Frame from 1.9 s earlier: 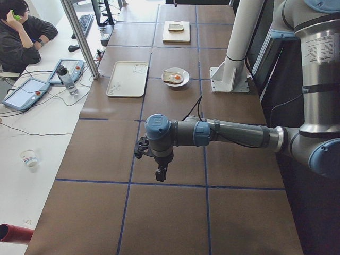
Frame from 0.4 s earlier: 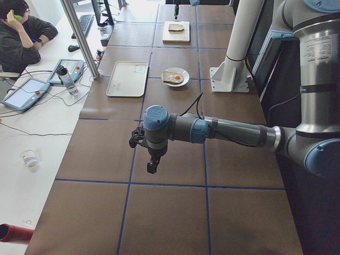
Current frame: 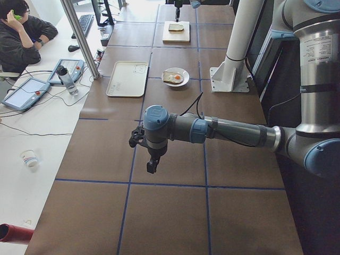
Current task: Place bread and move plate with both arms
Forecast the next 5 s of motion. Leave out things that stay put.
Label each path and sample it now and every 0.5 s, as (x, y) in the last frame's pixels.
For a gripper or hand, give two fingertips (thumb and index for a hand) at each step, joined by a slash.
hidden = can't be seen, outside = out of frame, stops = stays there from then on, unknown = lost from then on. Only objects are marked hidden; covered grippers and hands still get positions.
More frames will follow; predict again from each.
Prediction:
plain bread slice: (176, 27) (176, 27) (176, 27) (176, 27) (176, 28) (176, 28) (176, 28) (171, 33) (166, 38) (164, 47) (168, 62)
robot's left gripper: (154, 171)/(162, 154) (154, 171)/(162, 154) (154, 170)/(162, 153) (154, 170)/(162, 153) (154, 170)/(162, 153) (153, 169)/(161, 153) (152, 169)/(160, 152) (151, 168)/(159, 151) (150, 167)/(158, 150) stops
robot's right gripper: (177, 22)/(176, 19) (177, 24)/(176, 21) (177, 26)/(177, 24) (177, 26)/(177, 25) (178, 26)/(178, 25) (178, 26)/(178, 26) (177, 24)/(177, 23) (170, 20)/(170, 20) (163, 24)/(163, 24) (166, 42)/(166, 42) (169, 55)/(169, 55)

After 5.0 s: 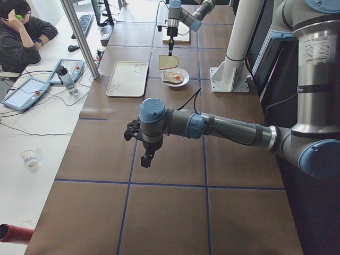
plain bread slice: (168, 62) (171, 69) (174, 75) stops
robot's left gripper: (148, 166)/(157, 149) (149, 166)/(157, 149) (149, 166)/(157, 150) (149, 166)/(158, 149) (148, 165)/(157, 149) (148, 165)/(157, 148) (147, 164)/(156, 148) (140, 158)/(150, 142) (134, 147)/(142, 131) (143, 128)/(149, 113) (158, 108)/(160, 94)
robot's right gripper: (169, 55)/(169, 55) (173, 64)/(173, 64) (176, 68)/(176, 68) (176, 69)/(176, 69) (175, 69)/(175, 69) (175, 70)/(175, 70) (172, 68)/(172, 65) (161, 55)/(162, 50) (157, 27)/(155, 22) (167, 7)/(163, 2) (179, 2)/outside

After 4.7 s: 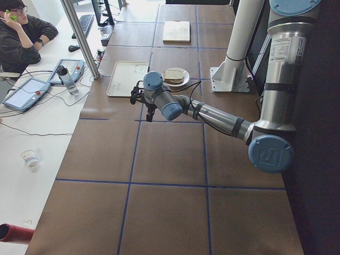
plain bread slice: (173, 75) (173, 75) (173, 75) (173, 75) (173, 75) (173, 75) (173, 75) (173, 75) (173, 74) (172, 71) (170, 67)
white round plate: (175, 77) (175, 77) (175, 77) (175, 77) (175, 77) (175, 77) (175, 77) (175, 77) (175, 76) (174, 73) (172, 69)
toast with fried egg: (173, 78) (173, 78) (173, 78) (173, 78) (173, 78) (173, 78) (173, 78) (173, 78) (172, 77) (171, 74) (170, 70)
robot's left gripper: (151, 119)/(154, 105) (160, 102)/(161, 88) (164, 91)/(163, 78) (173, 87)/(172, 74) (176, 89)/(175, 77) (176, 88)/(175, 81) (175, 87)/(175, 82) (176, 87)/(176, 83) (177, 87)/(176, 84) (177, 83)/(177, 82) (176, 77)/(176, 76)
robot's right gripper: (173, 2)/outside (181, 2)/outside stops

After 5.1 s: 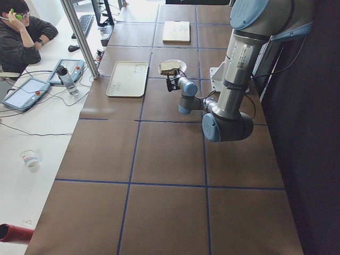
plain bread slice: (170, 66) (152, 67) (135, 69) (126, 70) (126, 72) stops
white round plate: (172, 69) (155, 69) (138, 70) (129, 72) (129, 74) stops
toast with fried egg: (170, 70) (153, 71) (135, 72) (126, 73) (126, 75) stops
robot's left gripper: (174, 76)/(174, 75) (157, 74)/(156, 74) (139, 77)/(138, 77) (132, 77)/(132, 76) (133, 79)/(133, 79) (136, 83)/(133, 76) (133, 87)/(129, 76) (132, 94)/(132, 82) (129, 116)/(136, 106) (133, 153)/(141, 139) (153, 185)/(158, 167)

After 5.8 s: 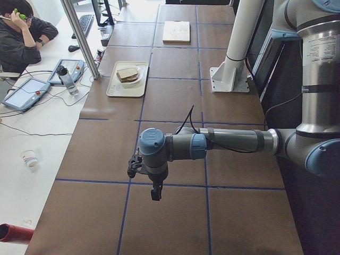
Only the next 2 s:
human hand on the left: (11, 19)/(15, 12) (12, 19)/(19, 13) (14, 19)/(22, 14) (15, 19)/(24, 15) (16, 19)/(25, 17)

